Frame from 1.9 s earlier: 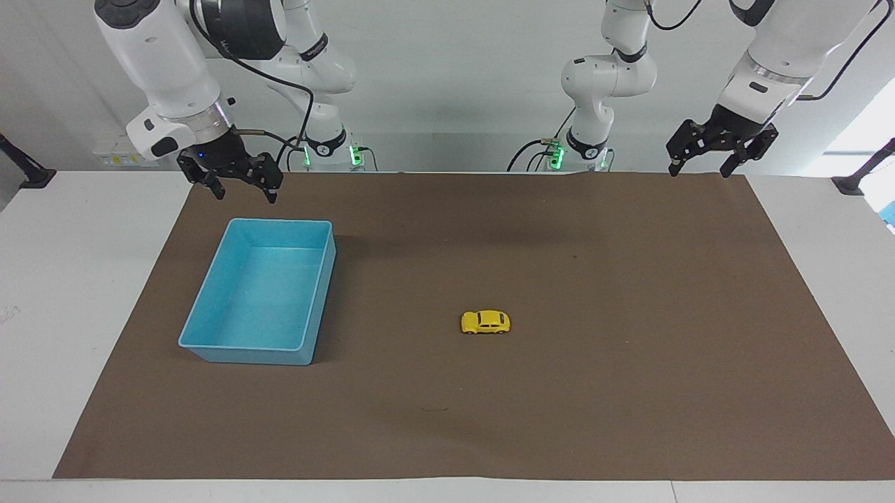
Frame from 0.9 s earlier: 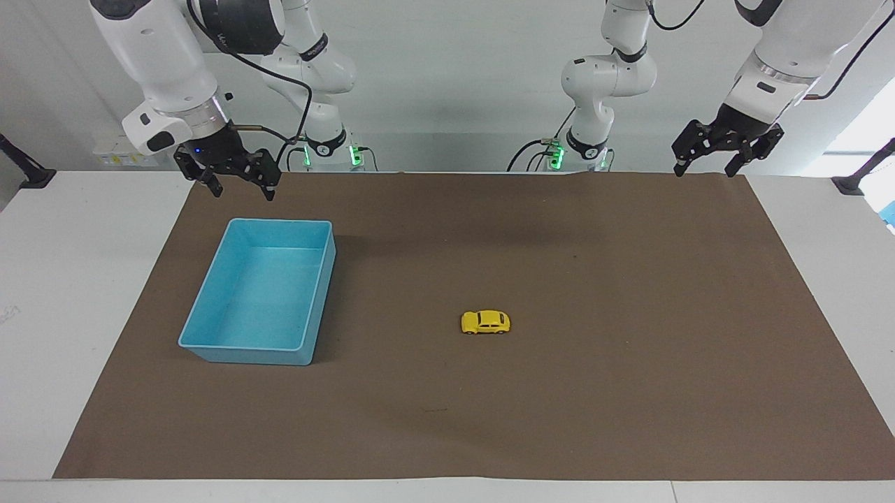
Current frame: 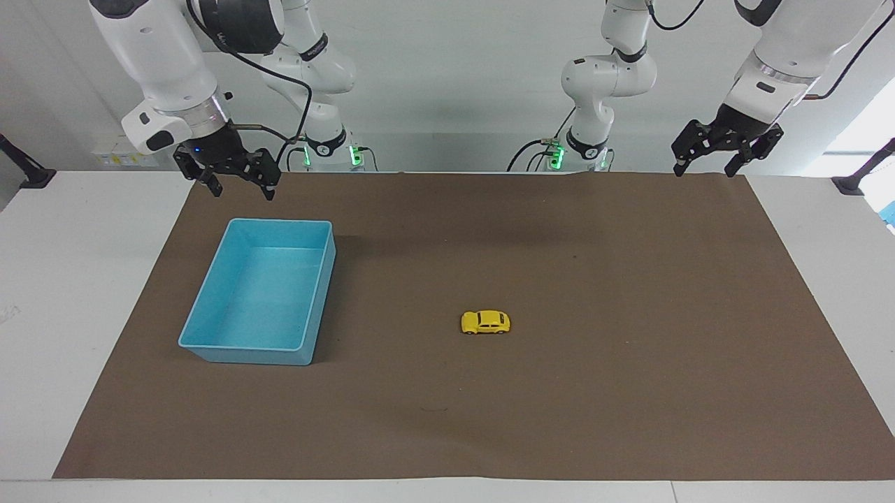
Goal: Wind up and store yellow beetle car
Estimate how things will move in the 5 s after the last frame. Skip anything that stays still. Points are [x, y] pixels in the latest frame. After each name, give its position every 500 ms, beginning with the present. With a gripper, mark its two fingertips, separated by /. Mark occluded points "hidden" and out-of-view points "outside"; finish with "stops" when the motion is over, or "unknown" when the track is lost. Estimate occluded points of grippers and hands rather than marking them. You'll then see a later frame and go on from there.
robot's left gripper: [681, 173]/[728, 172] [681, 173]/[728, 172] [676, 173]/[723, 171] [672, 175]/[716, 169] [663, 186]/[698, 171] [646, 211]/[666, 188] [656, 238]/[652, 206] [618, 270]/[599, 235] [579, 296]/[557, 260] [526, 317]/[511, 282] [508, 327]/[499, 292]

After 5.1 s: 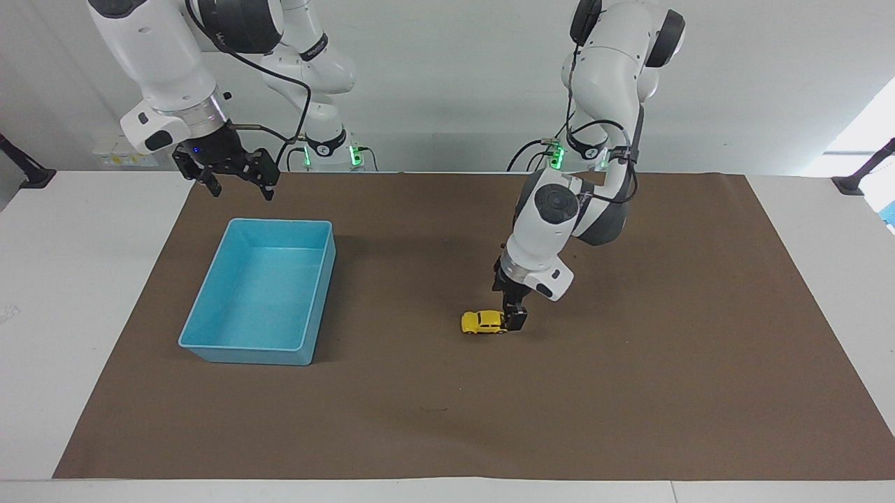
yellow beetle toy car: [485, 323] [485, 323] [486, 321] [492, 320] [521, 322] [544, 323] [542, 323] [432, 327] [349, 333] stops
robot's left gripper: [505, 328]/[497, 293] [494, 331]/[488, 296] [489, 328]/[485, 307] [491, 327]/[488, 312] [524, 329]/[520, 314] [549, 331]/[545, 316] [568, 338]/[558, 307] [576, 332]/[564, 295] [578, 334]/[566, 297] [589, 340]/[575, 302] [620, 336]/[606, 298]

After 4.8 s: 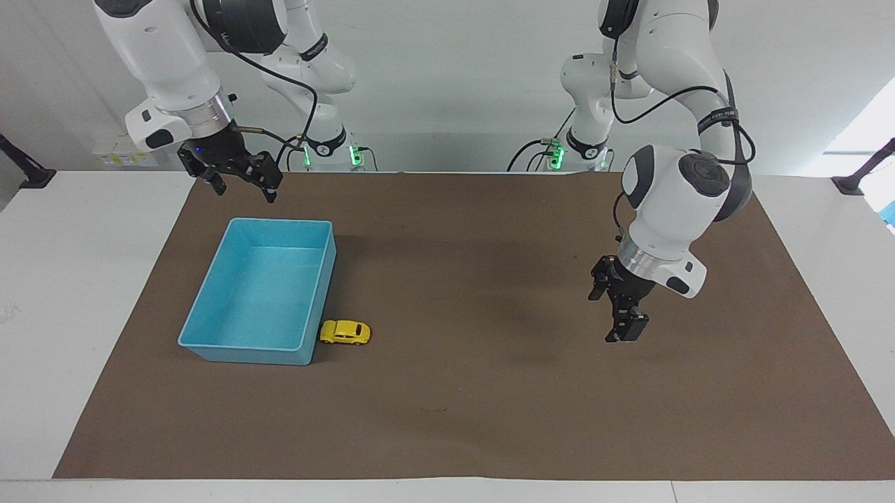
robot's left gripper: [612, 340]/[595, 302] [635, 332]/[627, 296] [654, 330]/[649, 295] [662, 315]/[677, 287] [662, 300]/[695, 286] [674, 268]/[716, 265] [687, 226]/[734, 223] [686, 191]/[735, 191] [691, 186]/[740, 186] [691, 186]/[740, 186] [689, 177]/[739, 178]
robot's right gripper: [223, 191]/[270, 198] [239, 194]/[276, 212] [269, 211]/[289, 238] [290, 229]/[299, 264] [316, 249]/[316, 285] [328, 279]/[326, 316] [345, 301]/[342, 338] [349, 309]/[346, 343] [348, 321]/[346, 338] [354, 318]/[352, 335] [362, 313]/[361, 330]

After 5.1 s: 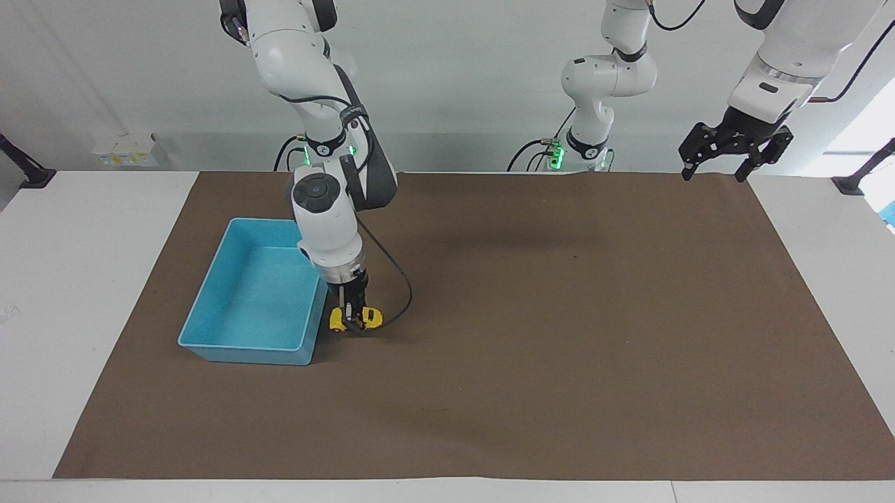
yellow beetle toy car: [355, 319] [351, 309] [345, 278] [319, 273] [290, 273] [270, 270] [264, 274] [272, 281] stops
robot's left gripper: [689, 177]/[739, 177] [691, 177]/[740, 177] [690, 177]/[739, 177] [691, 177]/[740, 177] [692, 177]/[741, 177] [692, 177]/[741, 177] [692, 177]/[741, 177] [692, 177]/[741, 177] [692, 177]/[741, 177] [700, 177]/[749, 176] [714, 177]/[762, 175]
robot's right gripper: [361, 310]/[359, 327] [356, 292]/[355, 309] [350, 268]/[353, 284] [306, 261]/[316, 275] [278, 259]/[293, 267] [257, 256]/[276, 259] [259, 263]/[278, 265] [267, 272]/[284, 274] [266, 275]/[283, 276] [257, 272]/[292, 275] [243, 261]/[284, 264]

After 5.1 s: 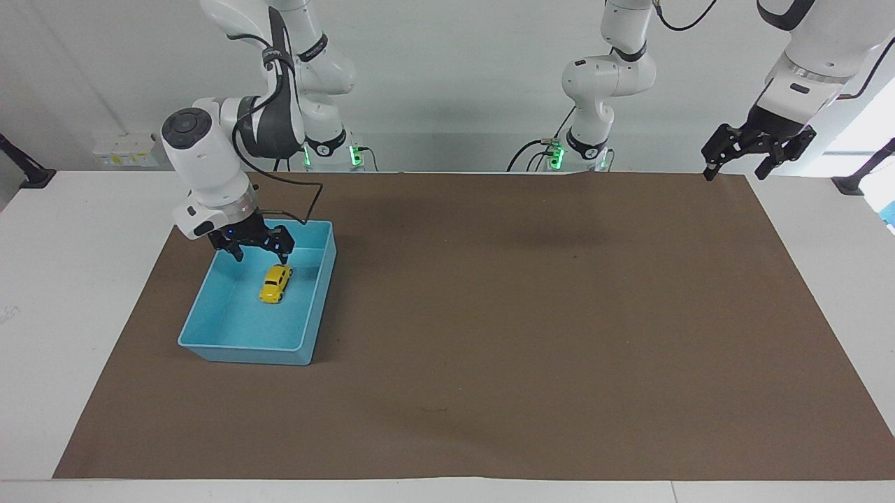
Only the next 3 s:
robot's left gripper: [712, 177]/[760, 175] [712, 177]/[760, 175] [712, 177]/[760, 175] [709, 177]/[758, 175] [691, 176]/[740, 177] stops
robot's right gripper: [242, 260]/[283, 262] [252, 243]/[295, 247] [241, 212]/[286, 216] [231, 181]/[278, 185] [229, 182]/[278, 184] [224, 191]/[274, 192] [225, 192]/[275, 192]

